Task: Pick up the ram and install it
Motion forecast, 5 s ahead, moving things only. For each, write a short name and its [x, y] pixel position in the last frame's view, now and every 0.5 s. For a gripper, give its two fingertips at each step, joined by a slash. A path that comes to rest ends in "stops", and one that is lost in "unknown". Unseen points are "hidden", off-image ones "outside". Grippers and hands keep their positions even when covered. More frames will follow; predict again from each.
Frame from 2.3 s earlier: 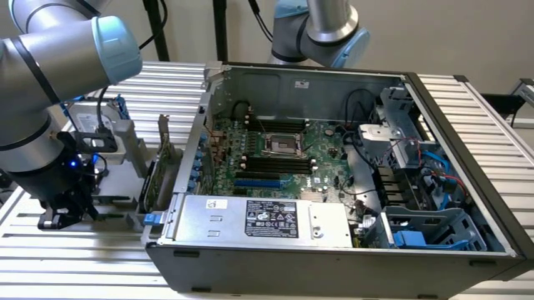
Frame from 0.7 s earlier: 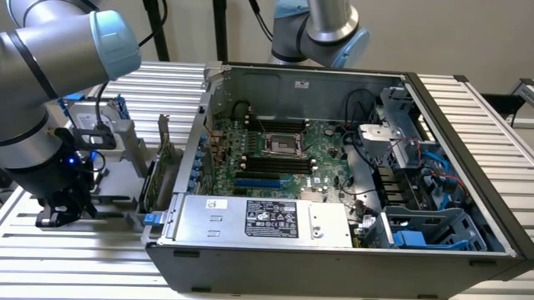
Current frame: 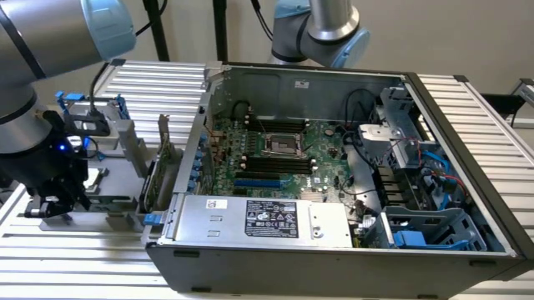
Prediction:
green RAM stick: [78, 208] [72, 201] [68, 193] [66, 185] [68, 176] [73, 166] [79, 156] [88, 149] [105, 146] [122, 145] [140, 144]
gripper: [83, 208]/[82, 209] [78, 200]/[77, 202] [73, 192]/[72, 194] [69, 183]/[68, 185] [71, 174]/[70, 176] [76, 164]/[75, 166] [83, 153]/[82, 155] [95, 146]/[94, 148] [112, 143]/[111, 145] [129, 142]/[128, 144] [146, 141]/[145, 143]

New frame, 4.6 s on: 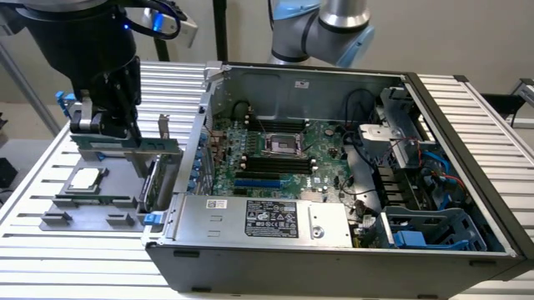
green RAM stick: [126, 144] [143, 144] [160, 143] [177, 143] [196, 143] [211, 138] [223, 133] [232, 126] [244, 122] [258, 120] [269, 120]
gripper: [132, 141]/[131, 143] [150, 141]/[149, 143] [167, 141]/[167, 143] [185, 141]/[185, 143] [203, 140]/[202, 142] [219, 138]/[218, 140] [229, 132]/[229, 134] [238, 125]/[238, 127] [248, 121]/[248, 123] [261, 120]/[261, 121] [275, 120]/[275, 121]

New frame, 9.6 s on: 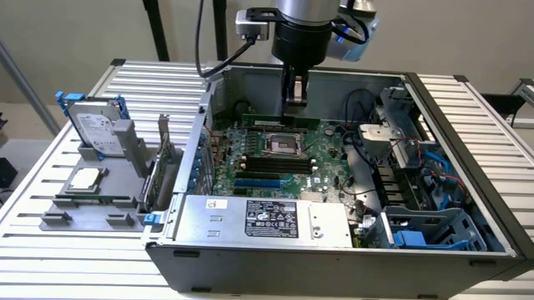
green RAM stick: [281, 122] [281, 125] [281, 129] [281, 133] [281, 137] [280, 141] [280, 144] [280, 147] [280, 150] [280, 154] [280, 157]
gripper: [285, 122]/[286, 123] [286, 126]/[286, 127] [285, 130]/[285, 131] [285, 133]/[285, 135] [284, 137]/[284, 138] [284, 141]/[284, 142] [283, 144]/[283, 145] [283, 148]/[283, 149] [283, 151]/[283, 152] [284, 154]/[284, 155] [284, 157]/[284, 159]

